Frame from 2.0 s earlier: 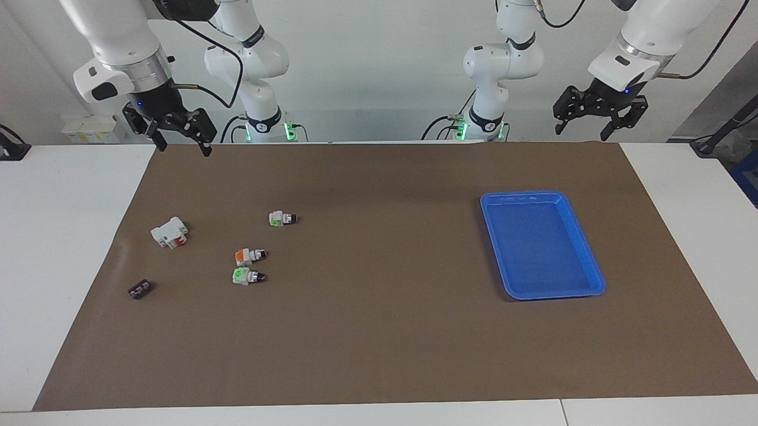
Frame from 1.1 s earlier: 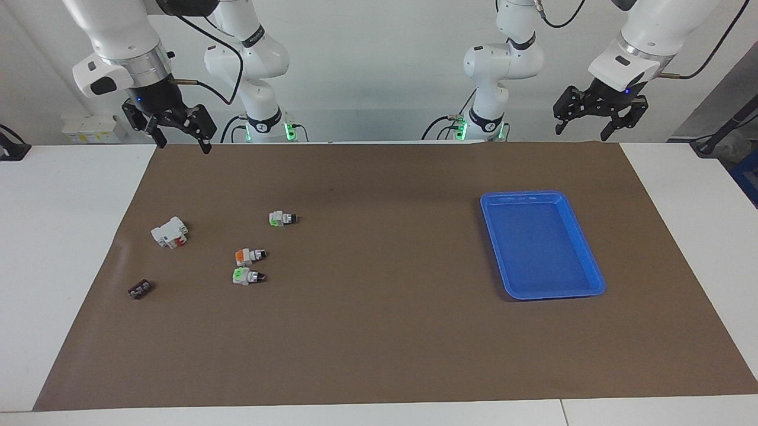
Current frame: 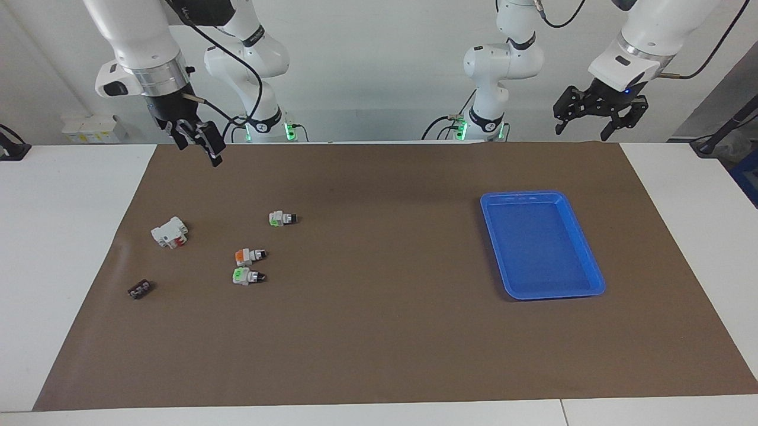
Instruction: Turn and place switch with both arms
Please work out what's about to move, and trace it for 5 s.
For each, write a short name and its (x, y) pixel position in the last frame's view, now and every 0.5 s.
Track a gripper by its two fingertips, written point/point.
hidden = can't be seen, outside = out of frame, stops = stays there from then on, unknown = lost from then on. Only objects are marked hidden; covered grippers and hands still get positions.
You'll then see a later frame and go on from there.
white rotary switch with black knob: (282, 218) (282, 218) (282, 218) (282, 218) (282, 218) (281, 216) (288, 210) (336, 180) (381, 167) (426, 163) (448, 165)
robot's left gripper: (561, 131)/(603, 136) (561, 131)/(603, 136) (561, 131)/(603, 136) (561, 131)/(603, 136) (561, 131)/(603, 136) (561, 131)/(603, 136) (561, 131)/(603, 136) (561, 131)/(603, 136) (559, 130)/(602, 136) (553, 125)/(594, 129) (522, 125)/(549, 127)
robot's right gripper: (184, 148)/(216, 164) (236, 190)/(252, 213) (276, 201)/(280, 228) (276, 204)/(277, 230) (277, 206)/(278, 230) (272, 217)/(272, 226) (282, 208)/(282, 218) (329, 182)/(329, 192) (380, 173)/(381, 182) (424, 169)/(427, 178) (444, 176)/(446, 185)

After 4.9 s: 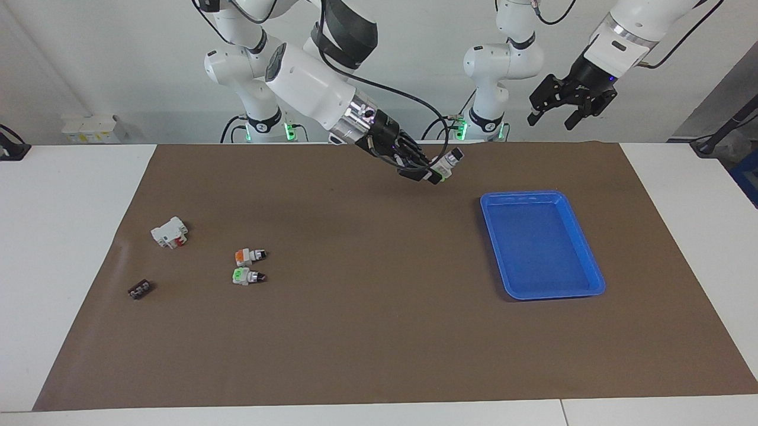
robot's left gripper: (525, 123)/(555, 125) (498, 147)/(510, 145) (482, 154)/(490, 153) (467, 156)/(474, 155) (469, 157)/(473, 156) stops

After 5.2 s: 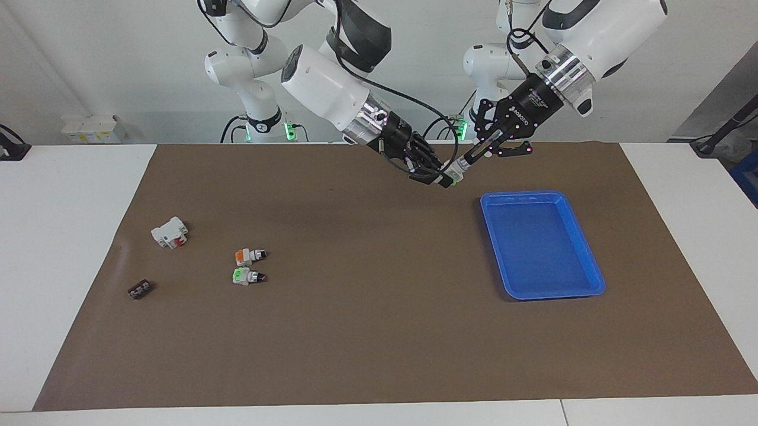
white rotary switch with black knob: (457, 169) (457, 169) (458, 170) (460, 173) (468, 182) (477, 190) (482, 194) (506, 204) (505, 212) (503, 222) (503, 231)
robot's left gripper: (472, 161)/(469, 157) (473, 161)/(469, 158) (474, 162)/(470, 158) (475, 162)/(471, 159) (488, 169)/(484, 166) (493, 179)/(489, 176) (493, 187)/(491, 184) (516, 197)/(515, 194) (517, 205)/(515, 202) (535, 217)/(521, 197) (559, 233)/(539, 211)
robot's right gripper: (447, 176)/(449, 184) (448, 176)/(449, 185) (449, 176)/(450, 185) (448, 175)/(450, 186) (423, 168)/(430, 192) (365, 185)/(382, 203) (262, 189)/(297, 200) (215, 178)/(253, 187) (200, 171)/(239, 180) (174, 166)/(214, 174) (167, 166)/(208, 172)

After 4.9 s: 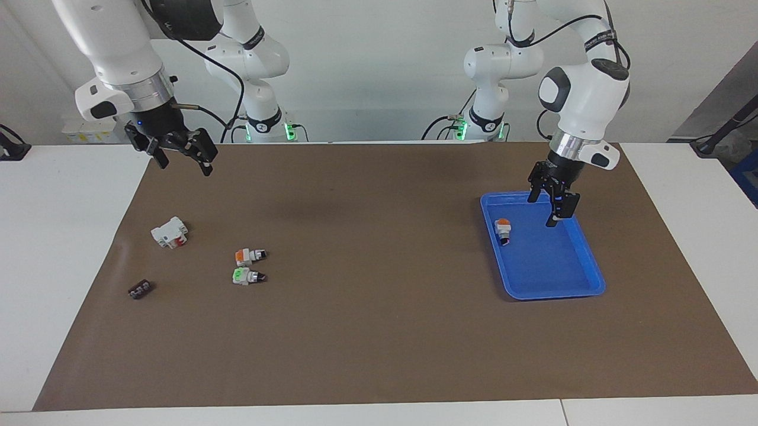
robot's left gripper: (556, 230)/(537, 207) (556, 234)/(545, 212) (545, 228)/(564, 217) (568, 220)/(607, 221) (599, 193)/(648, 194) (589, 153)/(636, 156) (577, 142)/(623, 146) (558, 135)/(604, 141) (567, 133)/(612, 138) stops

